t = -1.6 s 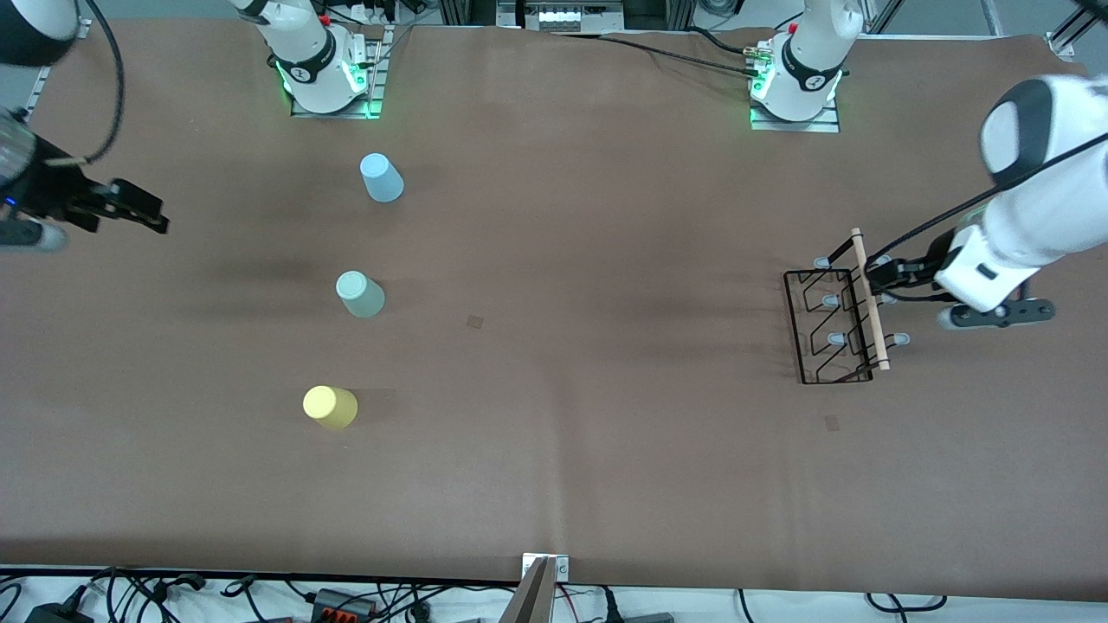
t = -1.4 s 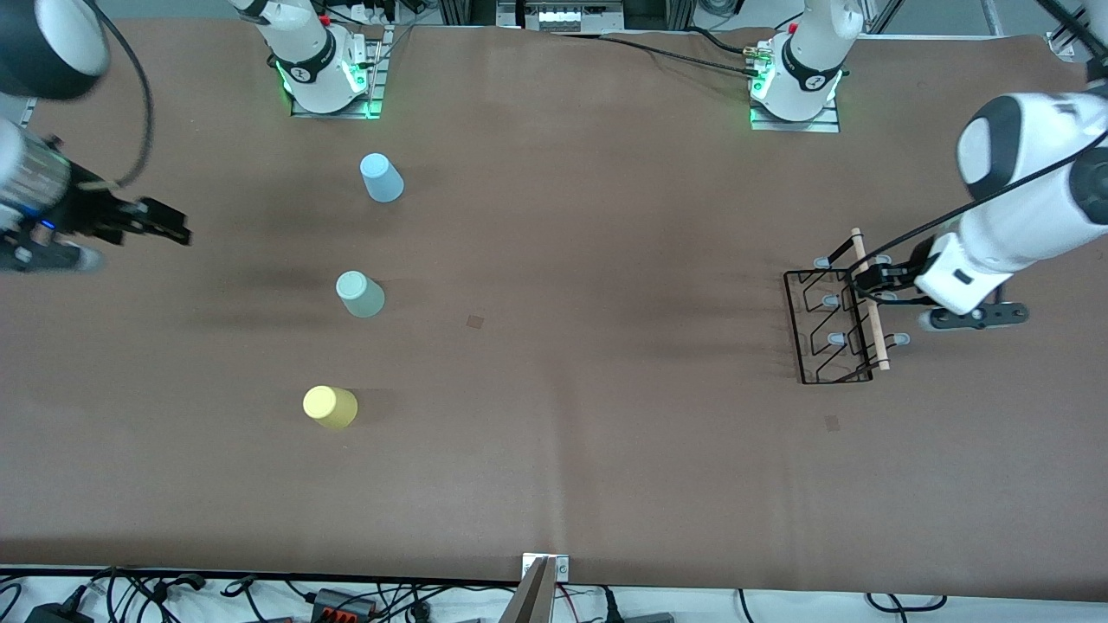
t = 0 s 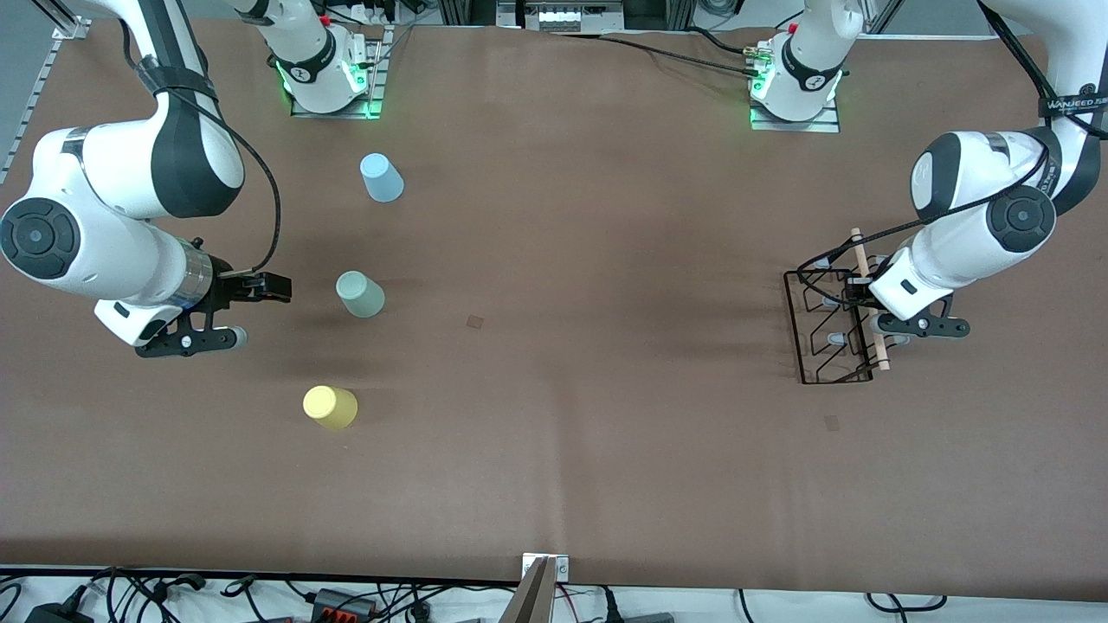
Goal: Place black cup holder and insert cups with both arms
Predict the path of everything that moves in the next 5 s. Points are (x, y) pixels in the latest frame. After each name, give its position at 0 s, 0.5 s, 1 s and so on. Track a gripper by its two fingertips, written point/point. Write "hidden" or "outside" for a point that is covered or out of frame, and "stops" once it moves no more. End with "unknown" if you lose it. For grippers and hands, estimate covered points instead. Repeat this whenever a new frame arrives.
black wire cup holder with wooden handle: (841, 315) (839, 311) (790, 297) (693, 275) (596, 270) (559, 272) stops
pale green cup: (360, 294) (360, 294) (360, 294) (360, 294) (360, 294) (360, 294) (360, 294) (358, 294) (354, 291) (418, 262) (486, 230)
robot's left gripper: (850, 300)/(874, 301) (866, 302)/(875, 302) (822, 285)/(831, 287) (695, 254)/(705, 256) (595, 242)/(604, 243) (546, 254)/(555, 255) (548, 258)/(556, 259) (537, 260)/(567, 262) (591, 265)/(647, 264) (695, 285)/(753, 290) (816, 285)/(877, 293)
robot's right gripper: (228, 303)/(284, 297) (222, 299)/(278, 293) (238, 295)/(293, 289) (290, 296)/(340, 293) (314, 294)/(361, 296) (327, 288)/(373, 290) (328, 288)/(373, 291) (337, 288)/(368, 290) (321, 285)/(355, 286) (397, 258)/(432, 253) (465, 213)/(501, 209)

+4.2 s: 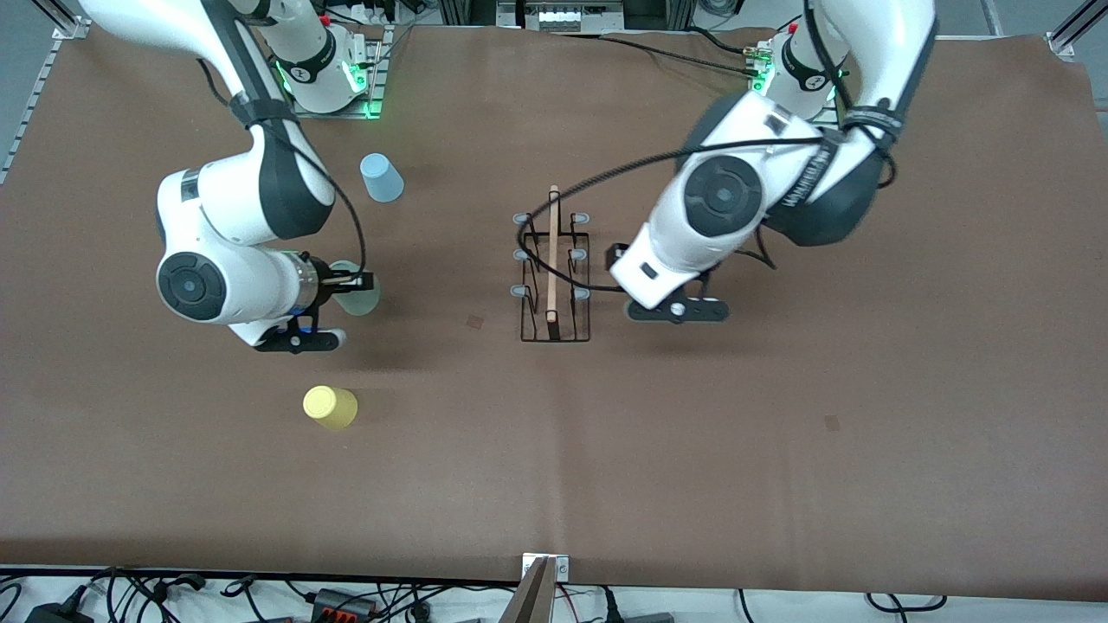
pale green cup: (355, 287) (454, 247) (504, 220) (523, 222) (525, 225) stops
robot's left gripper: (625, 268)/(683, 269) (731, 286)/(789, 291) (859, 284)/(920, 291) (897, 275)/(958, 273) (924, 240)/(992, 238) (919, 218)/(989, 218) (919, 222)/(989, 222) (920, 223)/(990, 222) stops
robot's right gripper: (332, 281)/(367, 280) (428, 240)/(463, 235) (476, 205)/(511, 201) (491, 208)/(526, 204) (498, 211)/(532, 208) (502, 219)/(541, 216) (458, 242)/(509, 248) (317, 337)/(364, 358) (289, 396)/(337, 406) stops

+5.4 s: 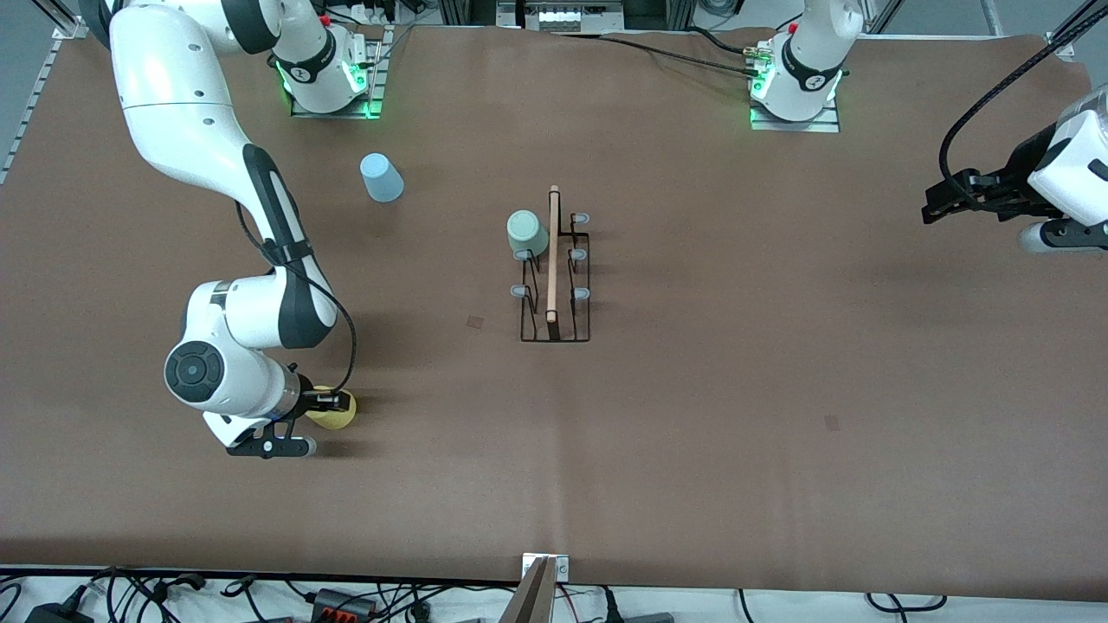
yellow cup: (331, 407) (382, 375) (434, 344) (499, 310) (516, 304) (525, 303) stops
robot's right gripper: (302, 405)/(340, 406) (304, 400)/(339, 398) (407, 343)/(445, 336) (474, 301)/(512, 298) (491, 291)/(528, 288) (497, 290)/(532, 287) (501, 294)/(536, 292) (500, 295)/(545, 292) (484, 303)/(537, 300) (388, 324)/(448, 325) (273, 339)/(335, 343)

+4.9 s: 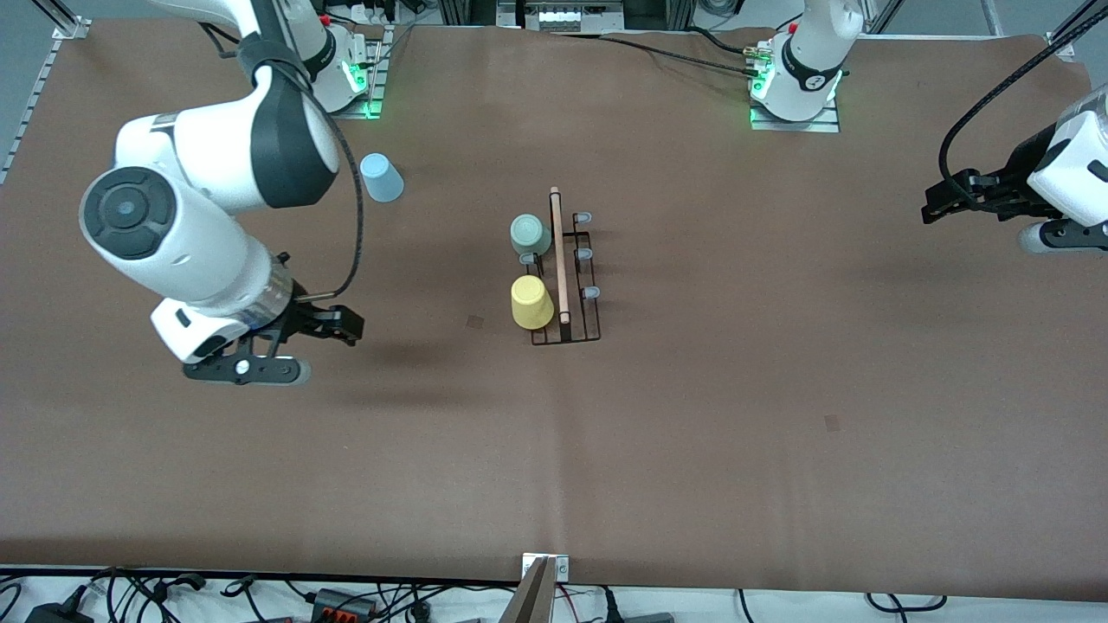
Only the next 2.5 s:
robot's right gripper: (286, 337)/(348, 339) (240, 342)/(302, 348) (94, 323)/(158, 334) (61, 288)/(129, 291) (88, 237)/(153, 238) (86, 216)/(152, 217)

